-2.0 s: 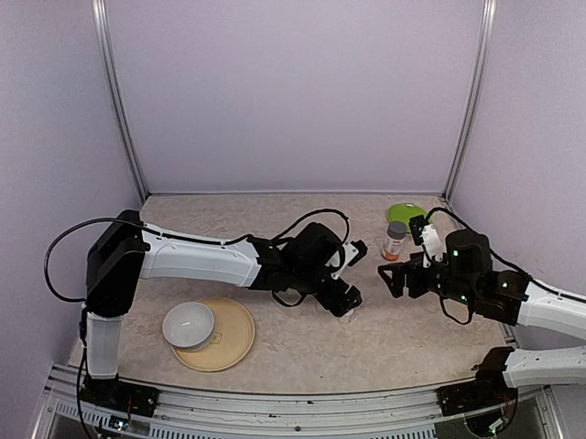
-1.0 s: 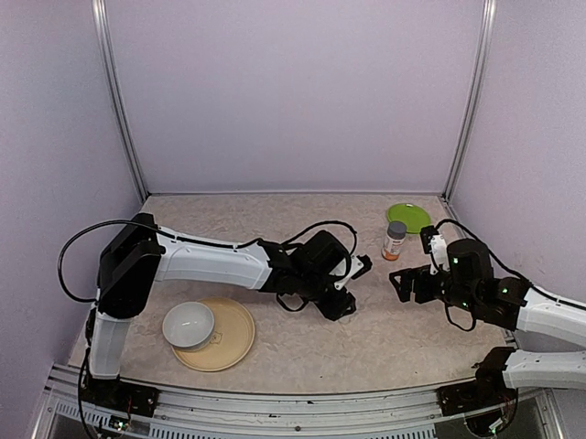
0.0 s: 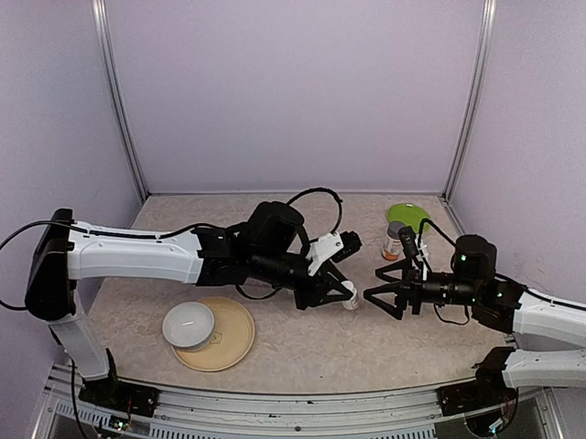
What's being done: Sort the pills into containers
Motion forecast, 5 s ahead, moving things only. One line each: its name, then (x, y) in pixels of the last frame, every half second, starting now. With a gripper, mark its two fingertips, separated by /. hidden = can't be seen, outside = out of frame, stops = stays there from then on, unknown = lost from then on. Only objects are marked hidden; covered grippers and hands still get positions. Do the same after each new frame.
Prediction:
white pill bottle: (349, 295) (355, 301) (358, 305) (359, 306) (357, 308) (355, 303) (356, 301) (361, 284) (366, 263) (363, 270) (358, 273)
white bottle cap: (346, 286) (348, 291) (351, 295) (352, 298) (348, 300) (344, 295) (344, 294) (351, 275) (357, 253) (353, 259) (350, 264)
robot's left gripper: (347, 286)/(350, 296) (350, 288)/(349, 300) (355, 295)/(353, 308) (355, 292)/(354, 305) (351, 295)/(350, 309) (349, 292)/(348, 306) (348, 288)/(348, 302) (352, 284)/(353, 297) (353, 248)/(366, 261) (348, 231)/(369, 255) (359, 245)/(377, 269)
robot's right gripper: (365, 294)/(377, 273) (374, 308)/(361, 284) (367, 317)/(351, 298) (366, 319)/(350, 302) (365, 314)/(350, 301) (365, 315)/(347, 300) (362, 314)/(348, 302) (360, 308)/(352, 299) (362, 275)/(362, 264) (359, 278)/(359, 268) (349, 286)/(348, 277)

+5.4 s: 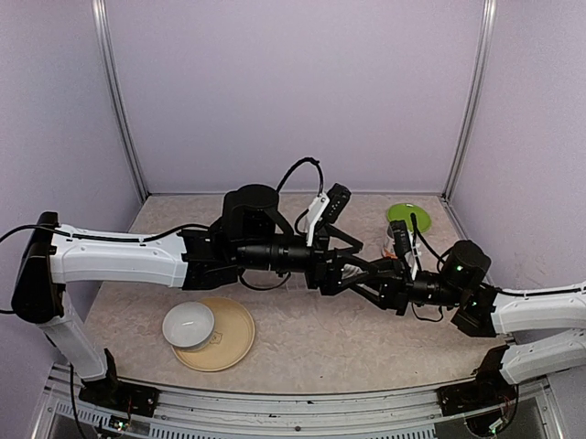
white pill bottle: (354, 274) (363, 263) (372, 255) (373, 261) (371, 270) (372, 271) (371, 272) (374, 271) (382, 267) (386, 264) (381, 268)
white bottle cap: (347, 267) (355, 254) (363, 245) (365, 251) (362, 261) (362, 257) (356, 250) (345, 242) hidden hidden hidden
robot's left gripper: (362, 248)/(377, 271) (359, 249)/(373, 271) (356, 251)/(369, 272) (349, 236)/(362, 251) (359, 247)/(367, 259) (361, 251)/(366, 257) (357, 245)/(363, 248) (316, 235)/(324, 237) (311, 292)/(319, 297) (310, 313)/(318, 318) (303, 309)/(325, 325)
robot's right gripper: (349, 280)/(349, 272) (358, 271)/(359, 263) (372, 260)/(375, 253) (369, 273)/(370, 264) (367, 278)/(367, 268) (367, 278)/(368, 268) (366, 281)/(368, 271) (370, 281)/(373, 271) (379, 277)/(382, 267) (385, 272)/(389, 263) (378, 276)/(382, 268)

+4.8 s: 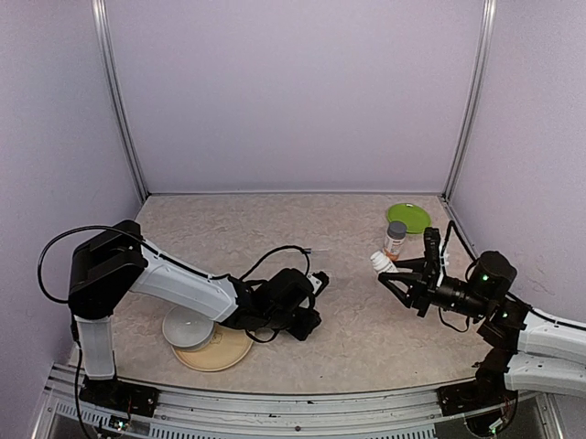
white pill bottle: (385, 265) (378, 270) (374, 264) (370, 263) (365, 265) (361, 265) (356, 267) (352, 276) (351, 279) stops
robot's left gripper: (309, 316)/(319, 322) (302, 285)/(329, 301) (287, 257)/(310, 267) (297, 269)/(310, 275) (301, 277)/(310, 282) (305, 277)/(314, 282) stops
robot's right gripper: (381, 275)/(385, 266) (375, 278)/(379, 270) (369, 270)/(374, 263) (366, 270)/(371, 264) (361, 270)/(367, 264) (357, 270)/(362, 265) (352, 273)/(357, 268) (349, 281)/(354, 276) (347, 284)/(353, 279) stops

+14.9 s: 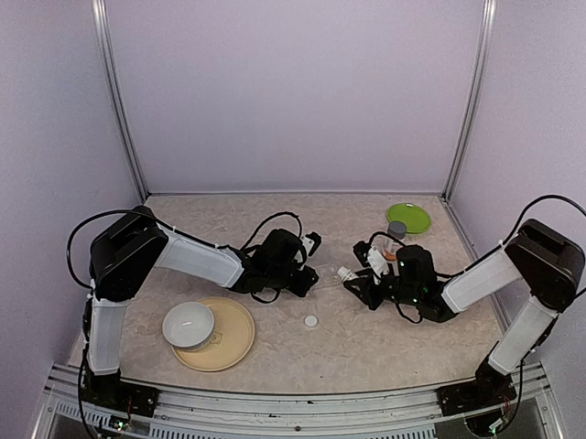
white pill bottle: (351, 278) (372, 256) (386, 245) (387, 250) (387, 252) (387, 253) (386, 253) (385, 254) (384, 256) (380, 262) (374, 268)
white bottle cap: (310, 321) (310, 321) (310, 321) hidden hidden hidden hidden hidden hidden hidden (331, 268)
robot's left gripper: (309, 276)/(317, 280) (308, 275)/(321, 283) (300, 270)/(326, 285) (291, 302)/(318, 322) (293, 310)/(316, 326) (300, 315)/(315, 327) (303, 316)/(316, 327) (305, 317)/(316, 325) (309, 318)/(316, 324) (315, 306)/(322, 312) (326, 267)/(332, 271)
robot's right gripper: (345, 284)/(352, 277) (365, 258)/(372, 249) (380, 252)/(387, 243) (380, 261)/(386, 250) (381, 261)/(387, 251) (381, 261)/(387, 251) (380, 262)/(386, 251) (379, 263)/(385, 253) (378, 264)/(384, 254) (376, 268)/(382, 257) (369, 278)/(373, 266)

